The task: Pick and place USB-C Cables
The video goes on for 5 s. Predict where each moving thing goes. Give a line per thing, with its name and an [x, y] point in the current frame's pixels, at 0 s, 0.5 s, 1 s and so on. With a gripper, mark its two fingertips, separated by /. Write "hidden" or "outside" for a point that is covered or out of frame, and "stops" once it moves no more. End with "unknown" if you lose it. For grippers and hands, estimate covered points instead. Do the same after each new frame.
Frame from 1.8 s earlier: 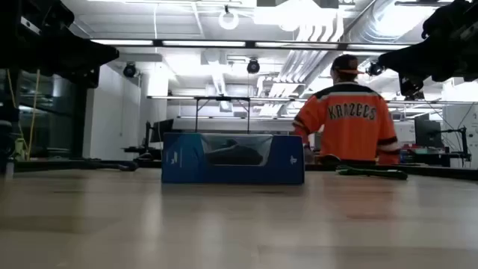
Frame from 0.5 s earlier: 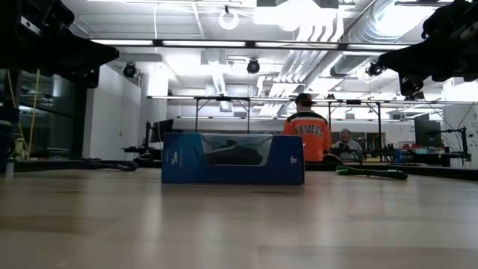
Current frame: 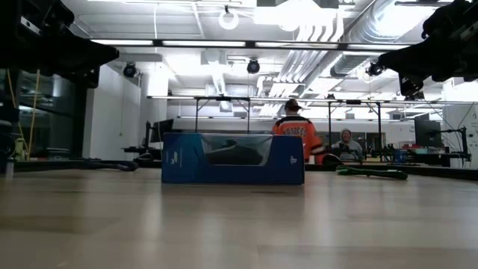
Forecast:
robot's left gripper: [116, 54]/[116, 53] [116, 54]/[116, 53] [116, 54]/[116, 53] [116, 54]/[116, 54] [116, 54]/[116, 53] [118, 54]/[118, 54] [118, 51]/[118, 51] [124, 4]/[124, 3] [128, 63]/[133, 62] [127, 88]/[137, 87] [119, 128]/[117, 133]

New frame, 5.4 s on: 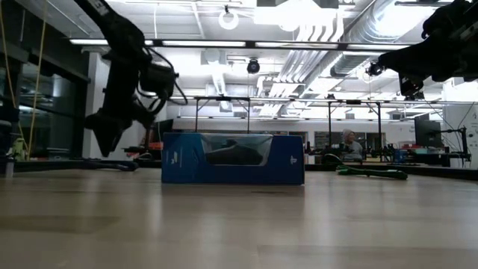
dark purple bundled cable: [110, 165] [110, 165] [108, 165] [114, 155] [136, 127] [164, 90] [191, 53] [203, 38] [205, 36] [213, 37] [224, 41]
robot's left gripper: [111, 151]/[104, 157] [115, 164]/[107, 170] [112, 167]/[107, 170] [114, 164]/[113, 164] [183, 104]/[183, 104] [203, 47]/[203, 47] [203, 30]/[203, 30] [203, 29]/[203, 29] [204, 22]/[204, 22] [215, 28]/[215, 28] [224, 26]/[224, 26]
robot's right gripper: [379, 62]/[379, 62] [379, 62]/[379, 62] [379, 62]/[379, 62] [379, 62]/[379, 62] [379, 62]/[379, 62] [379, 62]/[379, 62] [379, 62]/[379, 62] [379, 61]/[379, 61] [375, 28]/[375, 29] [344, 26]/[339, 41] [275, 49]/[275, 61]

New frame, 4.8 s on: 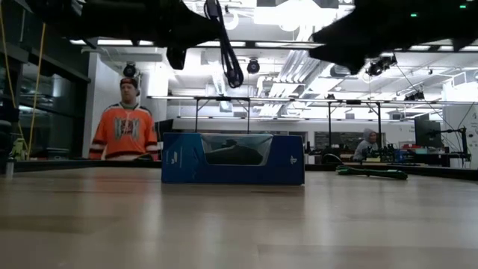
dark purple bundled cable: [223, 43] [225, 39] [225, 39] [223, 41] [237, 41] [257, 39] [300, 29] [296, 30] [251, 50] hidden hidden
robot's left gripper: [223, 30]/[223, 30] [223, 24]/[223, 24] [223, 24]/[223, 24] [223, 27]/[223, 26] [223, 31]/[222, 25] [198, 38]/[196, 29] [183, 52]/[181, 45] [183, 50]/[181, 43] [183, 45]/[182, 37] stops
robot's right gripper: [307, 41]/[305, 55] [237, 43]/[239, 55] [211, 45]/[213, 58] [214, 54]/[215, 62] [216, 61]/[216, 61] [262, 63]/[262, 64] [296, 41]/[296, 41] [290, 50]/[290, 50] [245, 62]/[245, 62] [231, 125]/[231, 125] [232, 156]/[232, 156]

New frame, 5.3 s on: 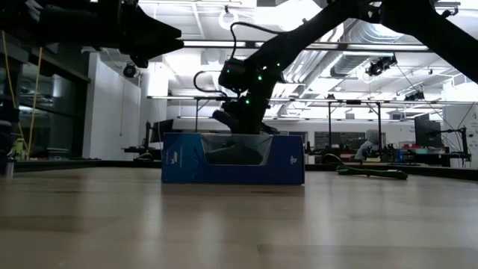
robot's right gripper: [236, 158]/[237, 158] [240, 161]/[241, 161] [240, 161]/[243, 161] [240, 161]/[243, 161] [238, 161]/[245, 162] [236, 161]/[247, 162] [234, 147]/[243, 149] [259, 120]/[266, 121] [304, 95]/[310, 100] [316, 17]/[309, 31] [316, 7]/[309, 21]

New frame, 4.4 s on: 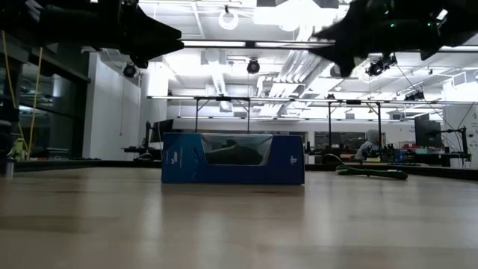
green bundled cable: [371, 173] [371, 173] [371, 173] [371, 173] [371, 173] [371, 173] [371, 173] [371, 173] [371, 172] [368, 171] [357, 162]
robot's right gripper: [311, 35]/[308, 49] [316, 7]/[309, 21] [316, 8]/[309, 22] [309, 57]/[314, 68] [343, 109]/[353, 110] [361, 152]/[370, 149] [362, 175]/[371, 172] [363, 178]/[372, 176] [363, 179]/[371, 176] [365, 178]/[365, 178] [363, 176]/[364, 176]

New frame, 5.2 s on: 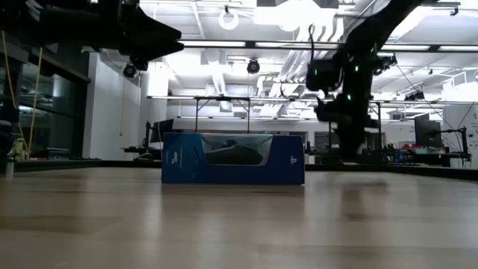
green bundled cable: [352, 158] [295, 99] [286, 64] [264, 61] [225, 53] [214, 50] [214, 50] [214, 50] [214, 50] [199, 57] [182, 49]
robot's left gripper: [183, 45]/[182, 37] [183, 45]/[182, 37] [184, 45]/[182, 35] [212, 54]/[213, 43] [220, 44]/[219, 32] [220, 37]/[219, 25] [221, 41]/[221, 39] [222, 38]/[222, 38] [222, 38]/[222, 38] [208, 47]/[208, 47] [189, 40]/[189, 40]
robot's right gripper: [345, 160]/[345, 160] [286, 97]/[287, 98] [278, 64]/[278, 65] [264, 53]/[264, 54] [214, 52]/[214, 53] [207, 47]/[207, 48] [207, 48]/[207, 49] [207, 47]/[208, 53] [207, 47]/[209, 59] [240, 36]/[242, 55] [292, 12]/[289, 33]

